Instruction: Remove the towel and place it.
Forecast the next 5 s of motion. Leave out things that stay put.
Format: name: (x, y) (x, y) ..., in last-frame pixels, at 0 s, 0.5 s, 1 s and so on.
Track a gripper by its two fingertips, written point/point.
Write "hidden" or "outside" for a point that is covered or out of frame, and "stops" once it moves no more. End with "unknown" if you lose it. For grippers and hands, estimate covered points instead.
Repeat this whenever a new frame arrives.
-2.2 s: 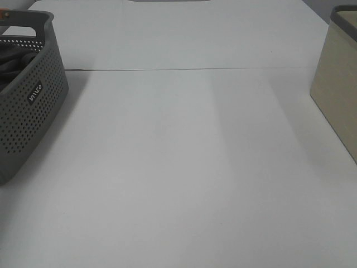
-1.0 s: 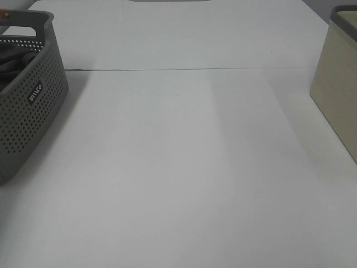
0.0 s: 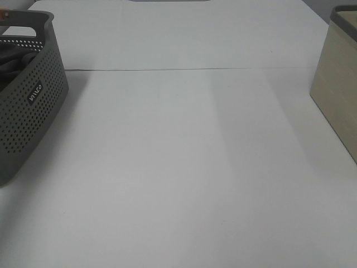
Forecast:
dark grey towel: (12, 64) (11, 60) (11, 45) (72, 46) (120, 50) (137, 57) (144, 60) (149, 60) (152, 73) (156, 83) (202, 68)
right gripper: outside outside outside outside (304, 70)/(337, 59) (264, 53)/(296, 42) (235, 82)/(248, 68) (207, 121)/(199, 104) (200, 124)/(193, 107) (228, 129)/(217, 111) (282, 38)/(273, 27)

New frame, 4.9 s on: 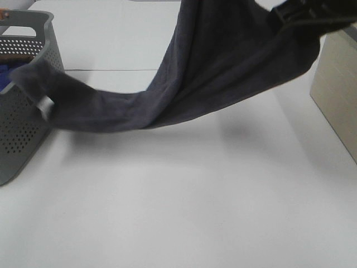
dark grey towel: (195, 70) (249, 57) (191, 39) (191, 45) (188, 45) (186, 37) (184, 29) (201, 36) (204, 41) (200, 67) (195, 96)

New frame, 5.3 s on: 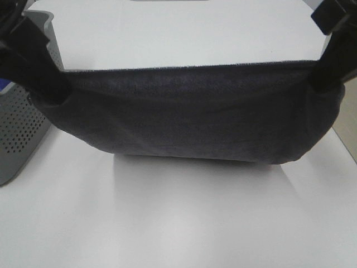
dark grey towel: (192, 112) (195, 143) (197, 171) (199, 184) (199, 187) (196, 190) stops
left gripper: (62, 99)/(69, 92) (65, 186)/(73, 179) outside outside outside outside outside outside (91, 105)/(129, 109) (106, 93)/(139, 94) (112, 93)/(141, 94)
right gripper: (310, 80)/(317, 89) (324, 166)/(330, 176) (335, 220)/(342, 231) (337, 246)/(344, 255) outside outside outside outside (292, 81)/(320, 85) (263, 67)/(285, 68) (256, 79)/(274, 81)

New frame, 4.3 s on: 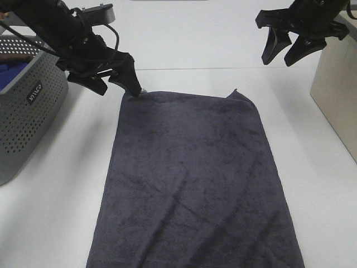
dark grey towel: (194, 189) (194, 189) (194, 189) (194, 189) (194, 189) (194, 189) (194, 189) (194, 189) (195, 187) (196, 185) (194, 179)
left gripper: (103, 94)/(137, 95) (112, 91)/(142, 92) (109, 99)/(138, 99) (107, 104)/(136, 102) (109, 105)/(138, 102) (114, 107)/(142, 102) (130, 106)/(156, 101) (143, 107)/(154, 104) (148, 104)/(151, 102) (147, 97)/(150, 95) (150, 80)/(153, 77)
right gripper: (265, 63)/(288, 65) (259, 74)/(278, 75) (248, 90)/(266, 92) (240, 99)/(256, 101) (235, 97)/(253, 101) (237, 97)/(258, 101) (233, 93)/(252, 98) (237, 95)/(245, 97) (242, 89)/(244, 90) (246, 76)/(248, 77) (248, 60)/(251, 62)

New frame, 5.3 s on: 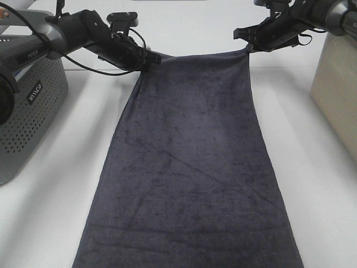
dark grey towel: (191, 174) (186, 171) (184, 174) (183, 177) stops
left gripper: (155, 63)/(160, 59) (156, 56)/(160, 52) (156, 66)/(160, 63) (151, 71)/(158, 63) (151, 61)/(160, 56) (90, 23)/(127, 26) outside outside outside outside outside
right gripper: (247, 48)/(250, 51) (244, 46)/(246, 49) (242, 55)/(244, 58) (232, 46)/(235, 56) (229, 54)/(252, 56) (263, 17)/(297, 19) outside outside outside outside outside

